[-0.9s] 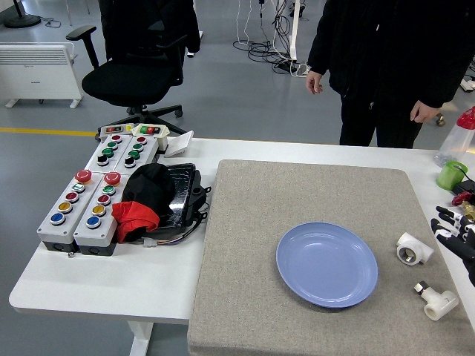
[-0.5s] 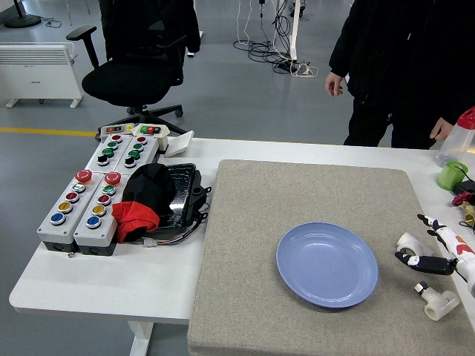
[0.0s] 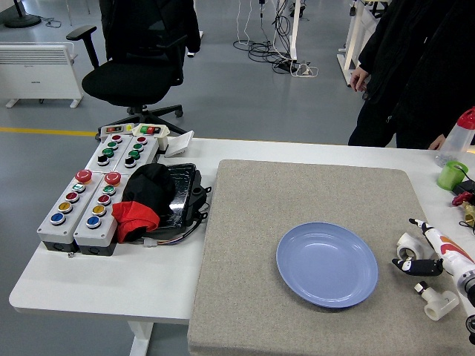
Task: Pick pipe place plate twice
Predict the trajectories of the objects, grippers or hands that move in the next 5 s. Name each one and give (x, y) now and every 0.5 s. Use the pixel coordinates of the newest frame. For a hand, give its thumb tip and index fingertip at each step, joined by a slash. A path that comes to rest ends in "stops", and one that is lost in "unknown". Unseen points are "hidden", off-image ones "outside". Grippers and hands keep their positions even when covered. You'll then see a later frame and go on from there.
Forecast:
white pipe tee with threaded socket: (413, 249) (414, 249) (402, 248) (344, 249) (305, 254) (302, 260) stops
white pipe tee with metal nut: (437, 301) (437, 301) (437, 301) (437, 301) (437, 301) (437, 301) (437, 301) (437, 301) (437, 301) (441, 302) (430, 289)
black and white robot hand: (392, 261)/(409, 220) (397, 258)/(406, 226) (387, 257)/(391, 229) (330, 262)/(330, 229) (293, 266)/(290, 230) (307, 255)/(312, 209) (363, 262)/(368, 209) (413, 299)/(410, 246) (428, 320)/(418, 273) (432, 319)/(416, 285) (420, 305)/(404, 277)
human hand on the left: (358, 89)/(355, 92) (351, 85)/(348, 88) (347, 90)/(344, 93) (359, 94)/(355, 97) (374, 97)/(370, 100) outside outside outside outside outside outside
human hand on the right: (429, 149)/(434, 152) (422, 135)/(428, 139) (429, 122)/(435, 125) (454, 140)/(459, 143) (469, 150)/(474, 154) outside outside outside outside outside outside

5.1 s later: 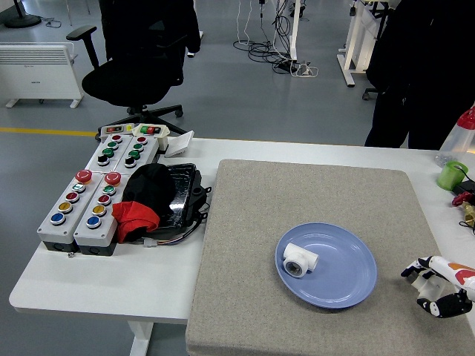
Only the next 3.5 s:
white pipe tee with metal nut: (427, 286) (374, 253) (350, 266) (345, 270) stops
black and white robot hand: (417, 301)/(402, 274) (366, 268)/(352, 243) (341, 275)/(326, 229) (352, 235)/(361, 183) (415, 177)/(448, 131) outside outside outside

